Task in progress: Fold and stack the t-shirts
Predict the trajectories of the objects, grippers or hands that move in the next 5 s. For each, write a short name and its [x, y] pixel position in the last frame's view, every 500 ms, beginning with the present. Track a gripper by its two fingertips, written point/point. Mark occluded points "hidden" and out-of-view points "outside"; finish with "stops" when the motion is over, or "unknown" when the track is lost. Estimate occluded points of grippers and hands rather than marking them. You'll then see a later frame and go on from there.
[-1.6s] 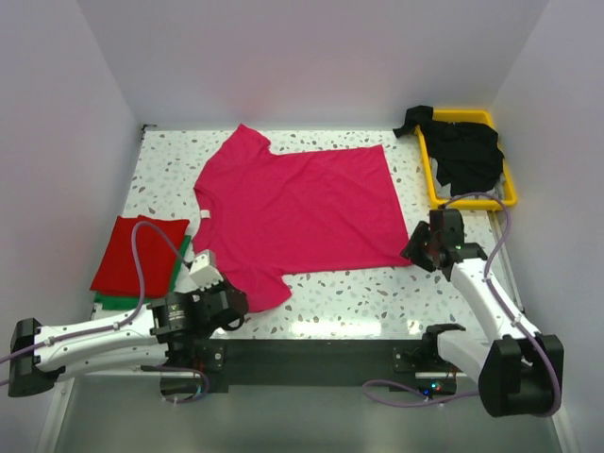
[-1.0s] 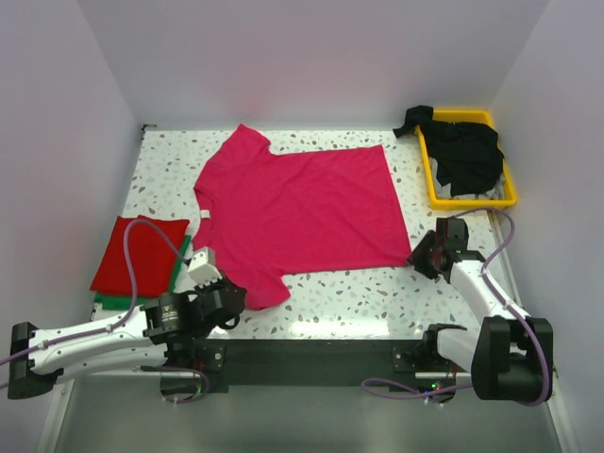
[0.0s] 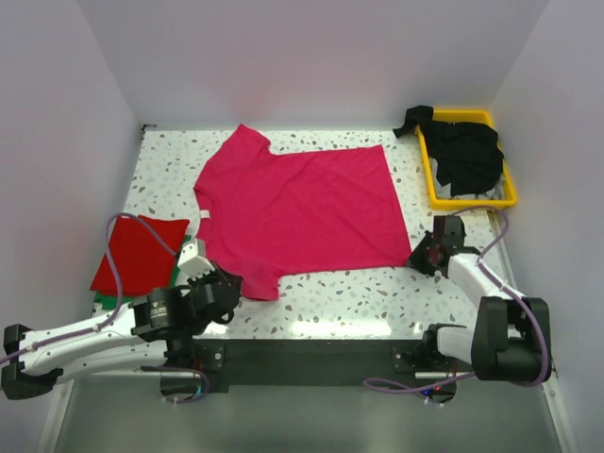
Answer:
pink t-shirt: [292, 211] [292, 206] [293, 201] [293, 197] stops
robot's left gripper: [240, 277]/[240, 277] [233, 240]/[233, 240] [240, 210]/[240, 210] [231, 192]/[231, 192] [225, 182]/[225, 182] [221, 179]/[221, 179] [216, 177]/[216, 177] [220, 176]/[220, 176] [219, 177]/[219, 177] [215, 183]/[215, 183] [201, 207]/[201, 207]
robot's right gripper: [406, 263]/[407, 263] [402, 237]/[402, 237] [393, 212]/[393, 212] [392, 195]/[392, 195] [393, 197]/[393, 197] [398, 201]/[398, 201] [397, 185]/[397, 185] [395, 188]/[395, 188] [395, 188]/[395, 188] [397, 195]/[397, 195] [407, 213]/[407, 213]

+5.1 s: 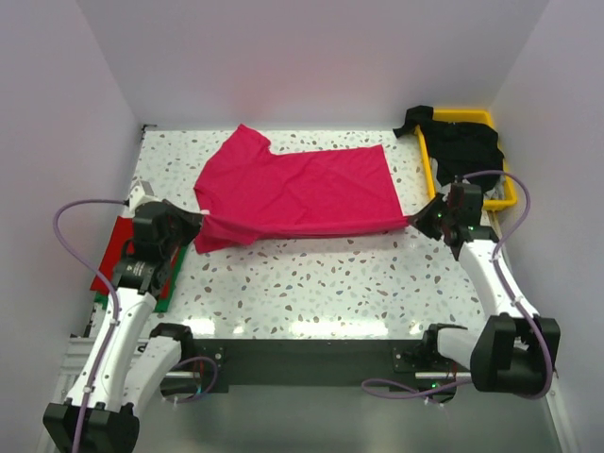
robot's left gripper: [200, 216]/[200, 216] [208, 226]/[208, 226] [215, 203]/[215, 203] [214, 193]/[214, 193] [213, 195]/[213, 195] [215, 192]/[215, 192] [211, 192]/[211, 192] [212, 187]/[212, 187] [202, 197]/[219, 181] [201, 247]/[213, 232] [203, 244]/[211, 236]
robot's right gripper: [409, 220]/[409, 220] [410, 224]/[411, 225] [405, 210]/[405, 210] [403, 201]/[403, 201] [400, 199]/[401, 199] [399, 196]/[399, 197] [396, 198]/[397, 199] [396, 195]/[398, 196] [395, 198]/[406, 207] [393, 219]/[402, 228] [392, 218]/[401, 226]

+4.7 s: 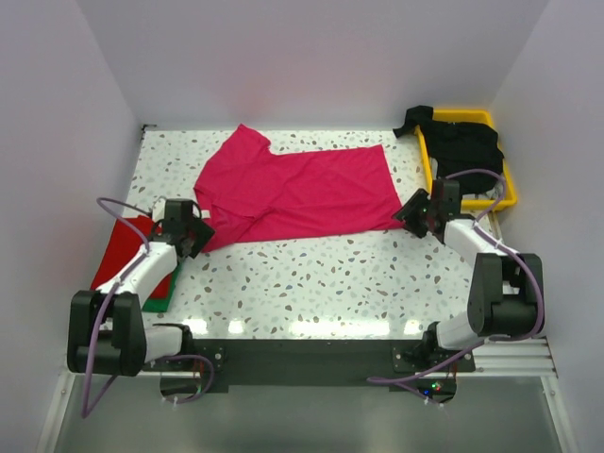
pink t-shirt: [293, 193] [293, 193] [293, 193] [293, 193] [293, 193] [293, 193] [293, 193] [295, 196] [301, 208] [303, 217] [303, 217]
robot's left gripper: [202, 244]/[211, 233] [205, 244]/[211, 237] [208, 232]/[208, 231] [207, 224]/[207, 224] [205, 216]/[205, 216] [202, 223]/[202, 223] [200, 227]/[200, 227] [194, 233]/[194, 233] [190, 240]/[190, 240] [194, 247]/[195, 247] [190, 229]/[208, 215]
robot's right gripper: [393, 217]/[402, 225] [392, 218]/[401, 227] [391, 223]/[400, 230] [391, 224]/[399, 231] [391, 224]/[399, 232] [390, 223]/[399, 231] [397, 222]/[401, 225] [404, 224]/[404, 224] [416, 244]/[416, 244] [414, 250]/[425, 261] [355, 216]/[373, 220]

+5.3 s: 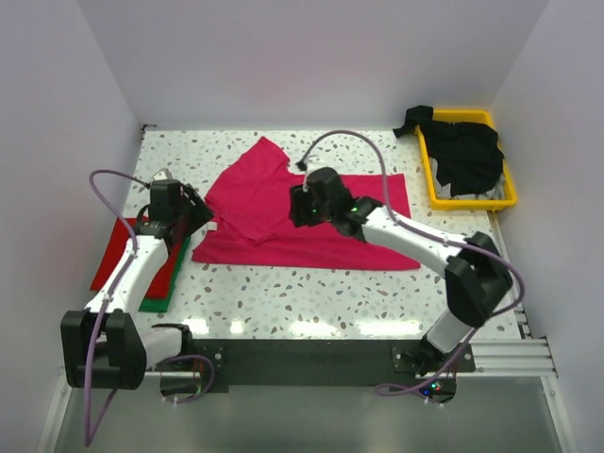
robot's left gripper: [196, 224]/[212, 212] [207, 230]/[218, 220] [208, 228]/[219, 217] [210, 229]/[221, 218] [213, 222]/[224, 211] [217, 217]/[225, 209] [220, 218]/[225, 213] [226, 209]/[226, 209] [231, 202]/[231, 202] [238, 186]/[238, 186] [243, 178]/[243, 178]
robot's right gripper: [291, 216]/[304, 212] [248, 234]/[258, 226] [250, 237]/[258, 230] [252, 238]/[259, 232] [252, 241]/[260, 233] [253, 242]/[260, 236] [253, 243]/[261, 236] [253, 243]/[261, 236] [262, 236]/[262, 236] [273, 220]/[273, 220] [280, 216]/[281, 215]

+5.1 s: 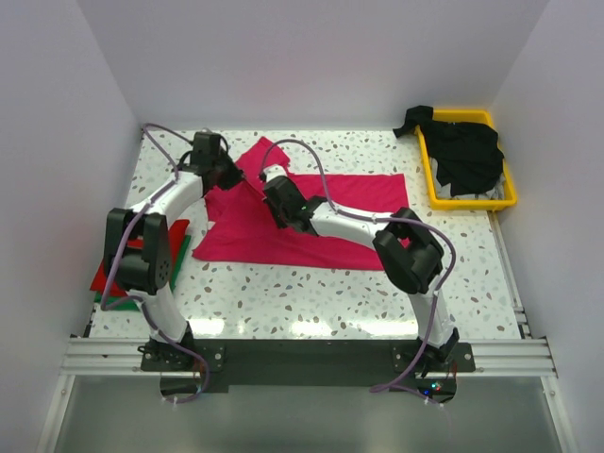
robot's left gripper: [244, 177]/[244, 177] [240, 188]/[254, 177] [232, 212]/[248, 198] [229, 238]/[245, 223] [225, 241]/[241, 225] [221, 246]/[237, 229] [217, 249]/[233, 232] [207, 258]/[224, 240] [206, 170]/[223, 153] [228, 130]/[249, 125] [246, 135]/[267, 136]
robot's right gripper: [281, 215]/[282, 215] [285, 215]/[294, 211] [290, 225]/[296, 222] [288, 237]/[295, 234] [292, 237]/[293, 236] [297, 235]/[297, 234] [299, 234]/[301, 233] [319, 219]/[332, 217] [340, 185]/[353, 188] [355, 168]/[366, 173] [354, 164]/[365, 169]

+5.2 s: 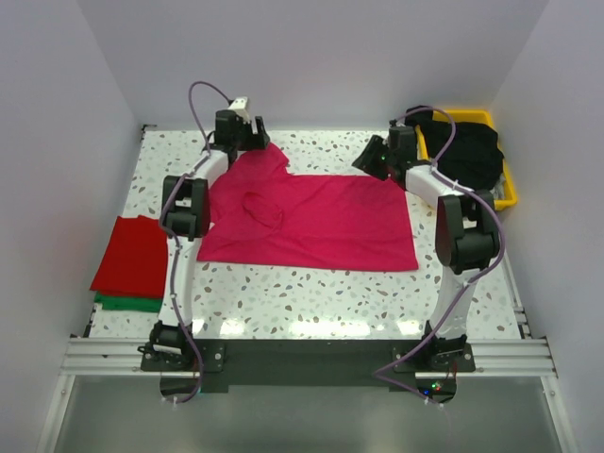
robot's left gripper: [248, 138]/[268, 138] [259, 139]/[268, 138] [264, 139]/[265, 139] [264, 133]/[264, 133] [264, 130]/[264, 130] [264, 128]/[264, 128] [264, 124]/[264, 124] [260, 122]/[260, 122] [253, 134]/[253, 134] [240, 159]/[240, 159] [231, 174]/[231, 174]
robot's right gripper: [354, 164]/[364, 169] [358, 163]/[368, 168] [368, 165]/[378, 171] [390, 168]/[400, 172] [400, 177]/[407, 180] [398, 174]/[404, 176] [401, 176]/[401, 176] [403, 176]/[403, 176] [408, 177]/[408, 177] [413, 182]/[413, 182] [411, 199]/[411, 199]

